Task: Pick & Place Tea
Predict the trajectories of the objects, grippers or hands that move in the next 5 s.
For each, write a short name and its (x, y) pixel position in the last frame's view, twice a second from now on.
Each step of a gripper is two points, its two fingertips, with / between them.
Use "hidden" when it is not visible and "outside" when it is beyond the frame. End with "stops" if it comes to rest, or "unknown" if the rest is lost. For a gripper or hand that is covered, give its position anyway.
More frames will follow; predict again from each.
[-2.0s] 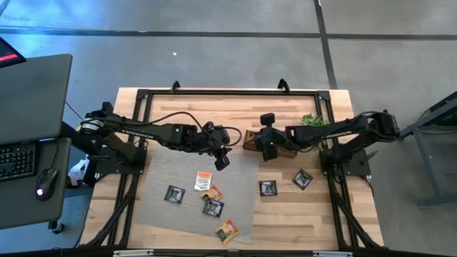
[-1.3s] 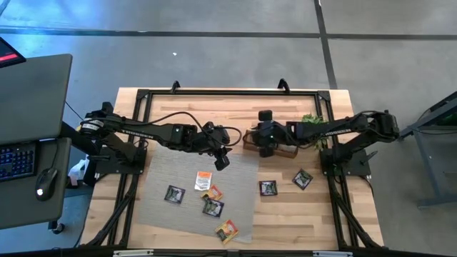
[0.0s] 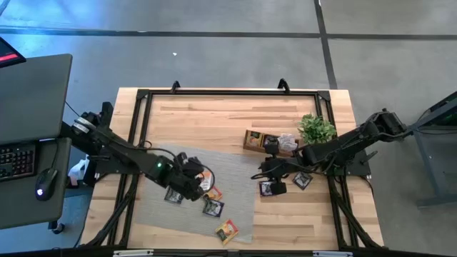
white and orange tea packet: (204, 181) (204, 181) (204, 180) (210, 178) (222, 177) (229, 178) (237, 179) (238, 179) (240, 178) stops
robot's left gripper: (201, 172)/(204, 178) (203, 182)/(206, 188) (205, 182)/(207, 187) (209, 183)/(209, 184) (230, 183)/(230, 183) (232, 184)/(232, 184) (233, 186)/(233, 186) (233, 186)/(233, 186) (234, 188)/(234, 188) (234, 185)/(234, 185) (235, 181)/(235, 181)
robot's right gripper: (259, 174)/(259, 169) (254, 169)/(254, 164) (254, 167)/(254, 162) (253, 165)/(254, 160) (250, 163)/(251, 158) (251, 169)/(249, 164) (241, 169)/(239, 165) (237, 168)/(235, 164) (239, 169)/(237, 166) (242, 172)/(240, 170) (242, 175)/(241, 173)

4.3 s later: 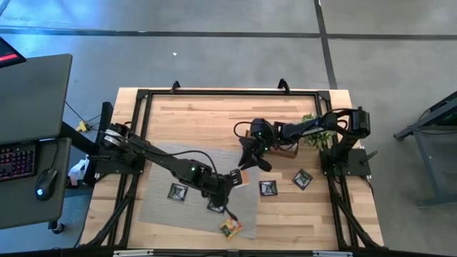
white and orange tea packet: (241, 178) (241, 177) (242, 176) (243, 176) hidden (283, 142) (286, 140) stops
robot's left gripper: (234, 186)/(234, 186) (235, 179)/(235, 179) (234, 184)/(234, 184) (239, 181)/(239, 181) (239, 168)/(239, 169) (236, 164)/(236, 164) (228, 153)/(228, 153) (225, 148)/(225, 148) stops
robot's right gripper: (240, 170)/(238, 167) (242, 173)/(240, 170) (242, 175)/(241, 173) (243, 179)/(243, 178) (244, 163)/(244, 163) (279, 142)/(280, 142) (286, 140)/(286, 140) (285, 142)/(286, 141) (280, 139)/(283, 135) (284, 138)/(287, 134) (283, 139)/(284, 138)

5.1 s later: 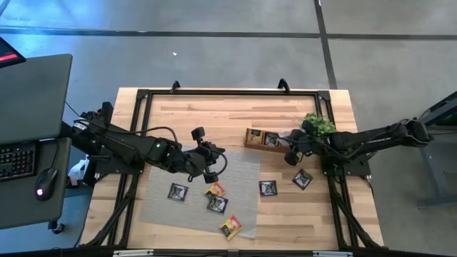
robot's left gripper: (225, 150)/(225, 150) (226, 153)/(226, 153) (225, 153)/(225, 153) (224, 152)/(224, 152) (224, 152)/(224, 152) (224, 152)/(224, 152) (225, 152)/(225, 152) (224, 152)/(224, 152) (220, 152)/(220, 152) (201, 138)/(201, 138) (203, 133)/(203, 133)
robot's right gripper: (283, 138)/(283, 138) (288, 138)/(288, 138) (286, 132)/(286, 132) (284, 136)/(286, 135) (281, 134)/(283, 130) (285, 144)/(286, 143) (285, 143)/(285, 143) (272, 145)/(272, 145) (269, 157)/(269, 156) (266, 157)/(266, 157) (261, 172)/(261, 166)

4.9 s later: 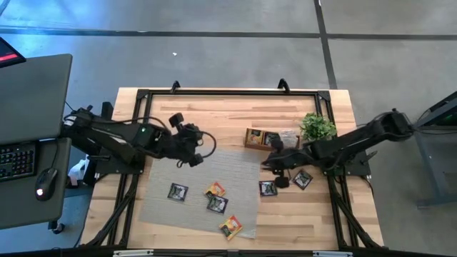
robot's left gripper: (203, 134)/(203, 134) (215, 139)/(215, 139) (219, 141)/(219, 141) stops
robot's right gripper: (261, 169)/(261, 165) (272, 181)/(272, 175) (273, 184)/(274, 178) (275, 178)/(275, 177) (274, 175)/(274, 175) (270, 183)/(270, 178) (271, 188)/(271, 181) (276, 176)/(276, 175) (279, 132)/(279, 132) (275, 133)/(274, 133) (275, 133)/(273, 132)

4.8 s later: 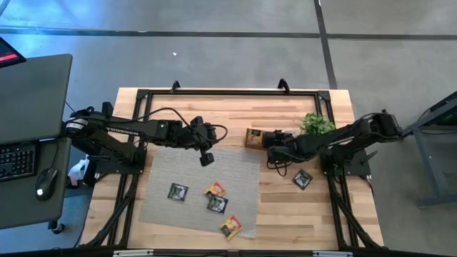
robot's right gripper: (277, 132)/(276, 132) (275, 133)/(271, 132) (274, 135)/(269, 134) (270, 145)/(269, 145) (268, 143)/(268, 143) (269, 138)/(269, 138) (261, 141)/(261, 140) (261, 174)/(261, 174) (288, 190)/(287, 182) (308, 178)/(309, 172) (309, 177)/(311, 171)

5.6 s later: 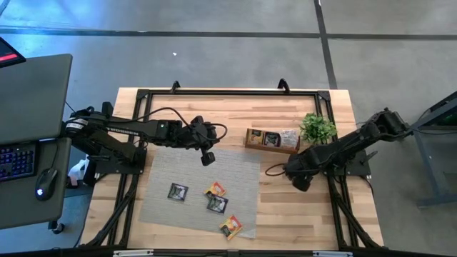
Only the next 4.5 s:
dark tea packet: hidden (302, 179) (303, 179) (300, 179) (290, 181) (283, 181) (282, 180) hidden hidden hidden
robot's right gripper: (304, 174)/(307, 168) (302, 173)/(306, 168) (302, 176)/(306, 173) (296, 177)/(297, 176) (286, 175)/(287, 174) (279, 176)/(280, 167) (281, 178)/(282, 170) (276, 172)/(277, 172) (274, 134)/(274, 134) (276, 131)/(276, 131)

